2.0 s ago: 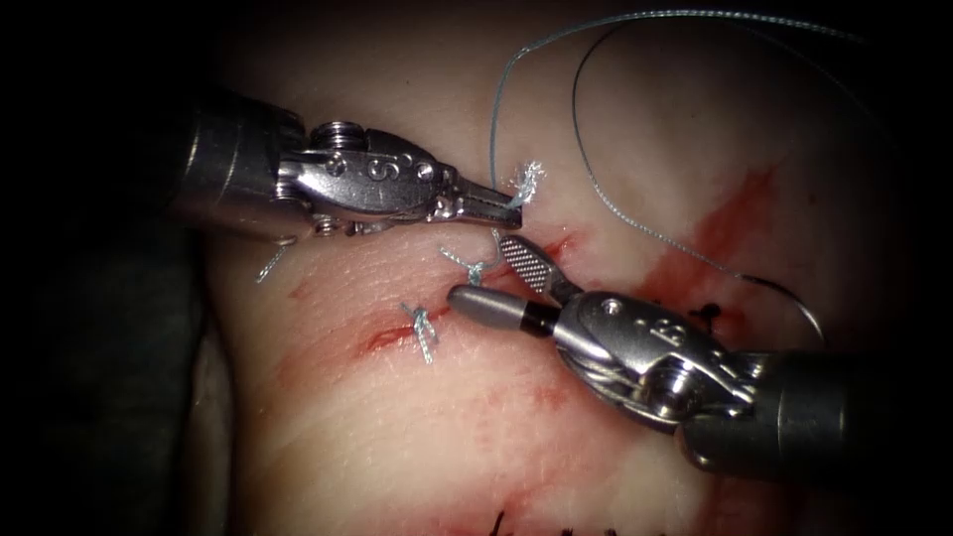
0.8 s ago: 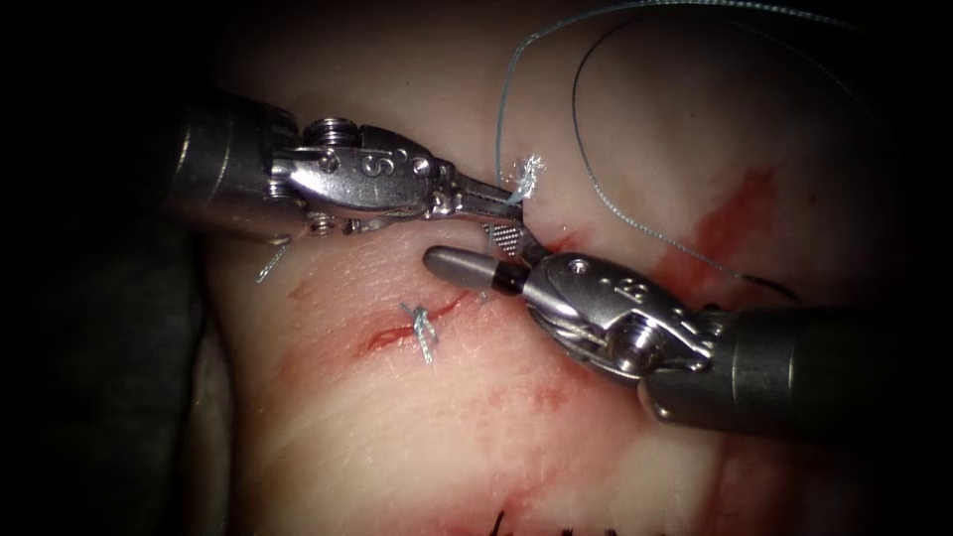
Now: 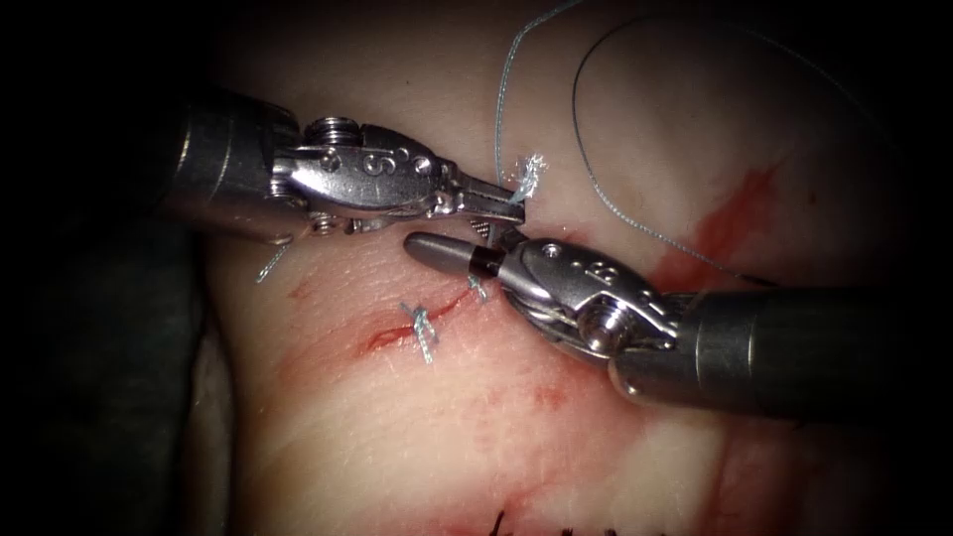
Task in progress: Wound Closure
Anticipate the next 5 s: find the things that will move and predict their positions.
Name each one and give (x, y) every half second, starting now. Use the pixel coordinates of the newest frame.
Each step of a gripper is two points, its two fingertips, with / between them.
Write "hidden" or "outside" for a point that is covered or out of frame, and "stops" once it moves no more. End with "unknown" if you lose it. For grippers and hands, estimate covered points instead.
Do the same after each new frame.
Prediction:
long teal suture thread: (658, 82) (661, 88) (660, 94) (667, 103) (672, 105) (686, 126) (692, 241) (692, 280) stops
frayed thread piece: (523, 192) (526, 194) (526, 195) (527, 187) (518, 168) (413, 119) (367, 123) (355, 119) (362, 141) (353, 151) (329, 122)
left gripper: (524, 208)/(523, 220) (526, 210)/(524, 222) (527, 211)/(526, 223) (528, 204)/(527, 217) (522, 188)/(520, 201) (422, 137)/(420, 149) (377, 130)/(385, 187) (360, 123)/(370, 242) (377, 147)/(381, 260) (384, 147)/(389, 256) (351, 115)/(351, 243)
right gripper: (468, 210)/(405, 241) (457, 207)/(395, 235) (453, 201)/(396, 226) (452, 196)/(407, 222) (439, 197)/(401, 230) (492, 155)/(443, 215) (527, 341)/(503, 429) (532, 413)/(519, 504) (530, 419)/(518, 510) (525, 422)/(513, 513) (523, 426)/(510, 518)

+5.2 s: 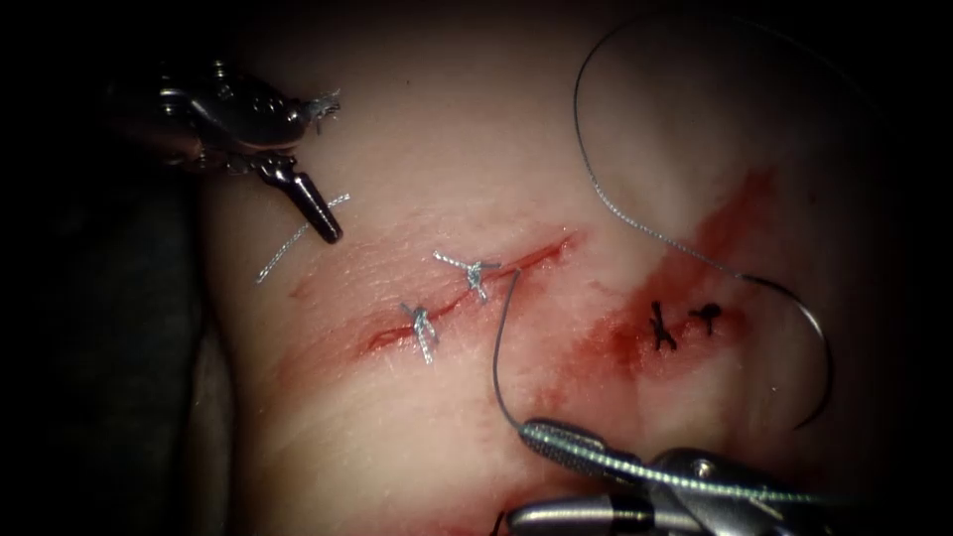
long teal suture thread: (692, 283) (692, 283) (685, 278) (688, 276) (689, 266) (693, 267) (694, 276) (693, 272) (708, 170) (709, 161) (710, 153)
frayed thread piece: (320, 110) (313, 156) (347, 222) (379, 225) (363, 222) stops
short braided thread offcut: (298, 234) (298, 234) hidden (332, 252) (312, 245) stops
left gripper: (338, 103)/(337, 238) (332, 127)/(264, 253) (363, 185)/(274, 280) (396, 178)/(317, 296) (374, 133)/(302, 267) (367, 92)/(323, 246) (403, 74)/(393, 234) (416, 70)/(417, 230) (445, 88)/(457, 240) (497, 262)/(499, 388) (548, 436)/(542, 534)
right gripper: (523, 427)/(509, 520) (520, 429)/(506, 520) (499, 417)/(484, 506) (499, 414)/(483, 502) (508, 390)/(492, 478) (565, 408)/(550, 489) (716, 472)/(700, 534) outside (747, 150)/(736, 226) (769, 105)/(748, 166) (791, 60)/(759, 106)

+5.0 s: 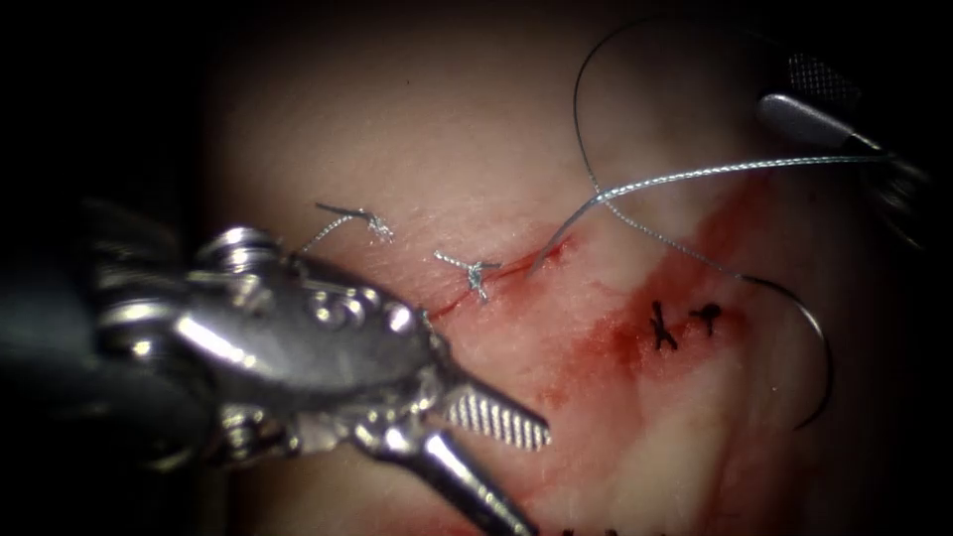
curved suture needle: (812, 333) (812, 333) (812, 333) (812, 333) (812, 333) (812, 333) (815, 335) (816, 350) (746, 382) (613, 381) (479, 380)
long teal suture thread: (710, 153) (711, 153) (714, 144) (719, 137) (719, 136) (719, 133) (720, 130) (720, 128) (702, 133) (652, 152) (603, 171)
left gripper: (548, 436)/(542, 534) (725, 359)/(769, 391) (778, 330)/(815, 332) (817, 346)/(847, 327) (820, 347)/(852, 332) (809, 350)/(851, 330) (808, 351)/(850, 331) (831, 352)/(840, 345) (766, 383)/(774, 378) (637, 388)/(643, 386) (508, 392)/(512, 395)
right gripper: (791, 60)/(759, 106) (786, 61)/(754, 106) (788, 64)/(756, 109) (787, 66)/(756, 112) (783, 69)/(752, 115) (783, 69)/(752, 115) (784, 69)/(752, 115) (786, 69)/(755, 115) (787, 90)/(755, 138) (765, 199)/(728, 255) (744, 308)/(701, 372)

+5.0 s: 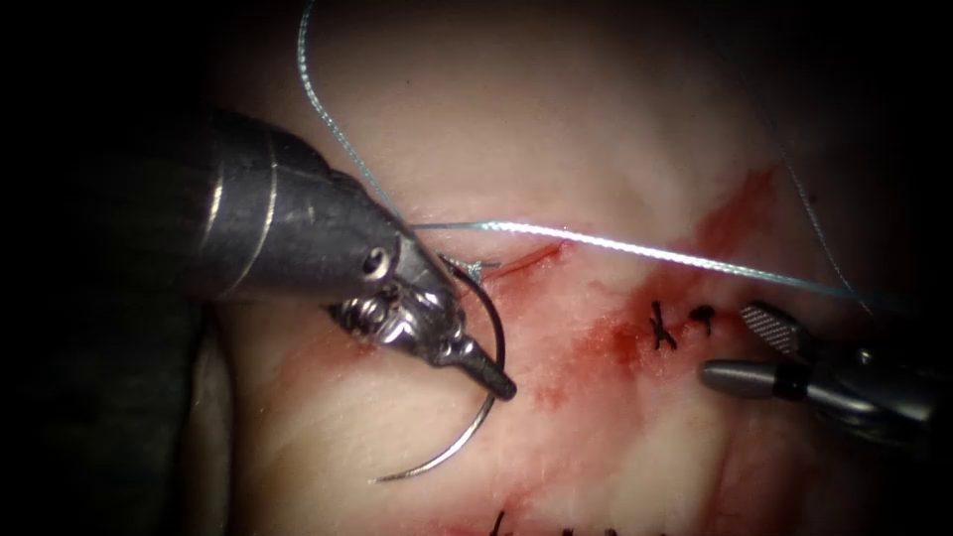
curved suture needle: (479, 380) (482, 374) (488, 372) (488, 364) (488, 354) (493, 365) (561, 342) (551, 370) (553, 382) (538, 404) (529, 421)
long teal suture thread: (603, 171) (605, 176) (612, 185) (608, 201) (610, 217) (610, 208) (633, 168) (606, 186) (619, 204) (617, 225) (604, 228)
left gripper: (508, 392)/(512, 395) (511, 376)/(515, 381) (517, 375)/(520, 379) (516, 370)/(520, 385) (529, 328)/(536, 396) (533, 268)/(558, 427) (478, 317)/(475, 447) (471, 359)/(468, 444) (469, 383)/(457, 450) (485, 429)/(475, 454) (495, 460)/(492, 469)
right gripper: (744, 308)/(701, 372) (630, 247)/(562, 322) (581, 249)/(516, 321) (556, 275)/(513, 341) (543, 283)/(511, 359) (524, 328)/(517, 354) (579, 287)/(573, 316) (566, 309)/(562, 338) (581, 318)/(584, 347) (569, 340)/(580, 372) (547, 339)/(561, 390)

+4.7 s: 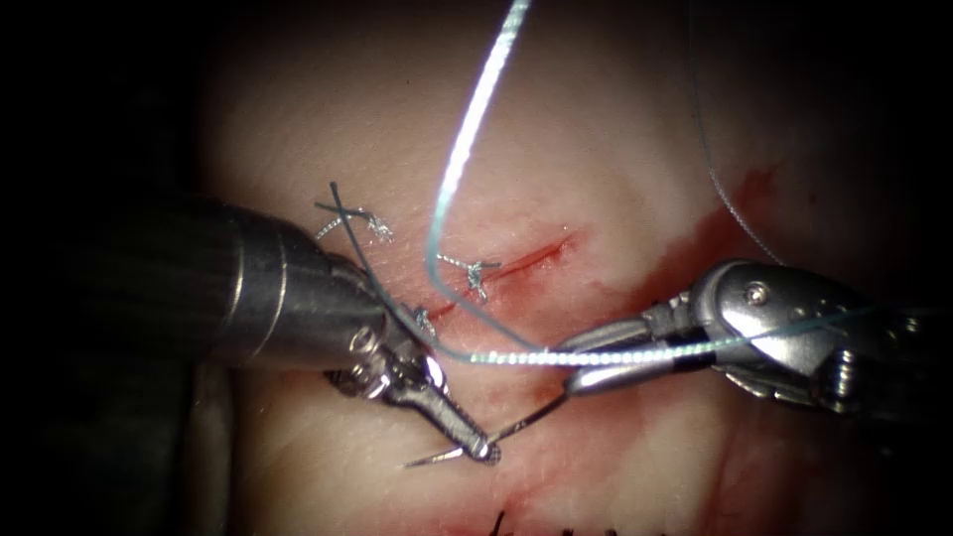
curved suture needle: (527, 414) (530, 426) (549, 382) (567, 338) (585, 295) (603, 269) (621, 243) (645, 167) (646, 116) (627, 108) (631, 108)
long teal suture thread: (606, 231) (603, 226) (624, 223) (645, 220) (666, 217) (660, 201) (655, 185) (685, 168) (708, 156) (721, 164) (732, 180)
left gripper: (494, 450)/(491, 460) (496, 467)/(493, 475) (521, 435)/(517, 445) (545, 403)/(541, 414) (570, 371)/(564, 384) (556, 354)/(555, 365) (542, 337)/(545, 345) (511, 337)/(524, 373) (505, 322)/(525, 372) (534, 272)/(562, 338) (552, 258)/(581, 363)
right gripper: (554, 351)/(567, 386) (542, 331)/(557, 393) (568, 280)/(565, 342) (594, 230)/(573, 292) (619, 180)/(581, 241) (626, 162)/(602, 203) (633, 144)/(624, 165) (653, 86)/(643, 107) (654, 45)/(643, 68) (638, 38)/(627, 64) (642, 38)/(632, 64)

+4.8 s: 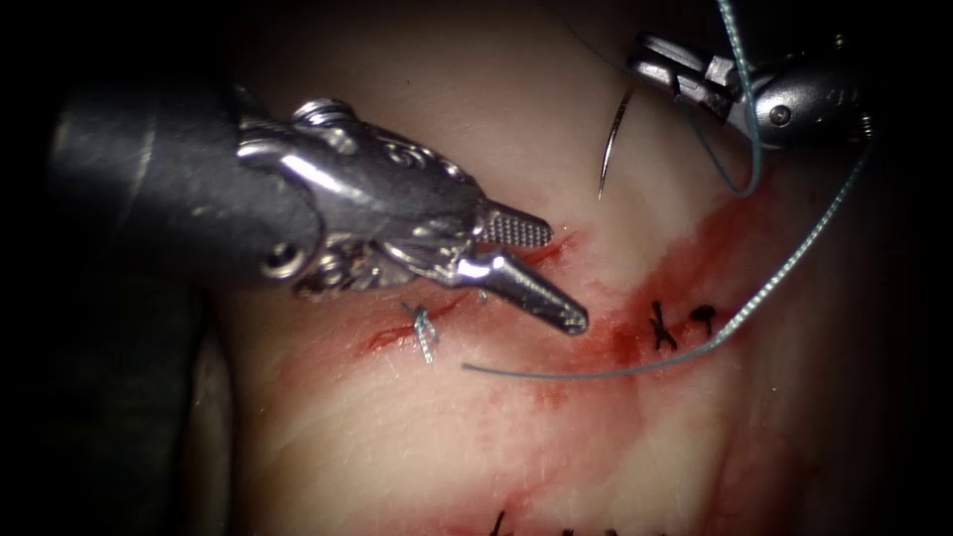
curved suture needle: (630, 109) (632, 107) (619, 117) (608, 128) (599, 140) (587, 157) (570, 168) (553, 176) (552, 183) (554, 187) (543, 204)
long teal suture thread: (731, 180) (732, 179) (711, 185) (697, 193) (685, 203) (642, 222) (652, 226) (632, 233) (624, 235) (615, 240) (586, 259)
left gripper: (549, 234)/(585, 326) (557, 295)/(575, 419) (550, 261)/(555, 294) (561, 280)/(560, 288) (576, 317)/(572, 326) (570, 337)/(564, 349) (566, 341)/(560, 356) stops
right gripper: (640, 40)/(630, 65) (645, 35)/(635, 62) (626, 45)/(616, 71) (613, 59)/(603, 84) (603, 73)/(593, 98) (585, 107)/(578, 130) (575, 116)/(566, 140) (559, 135)/(548, 156) (557, 147)/(546, 168) (555, 149)/(545, 171) (541, 168)/(533, 190)

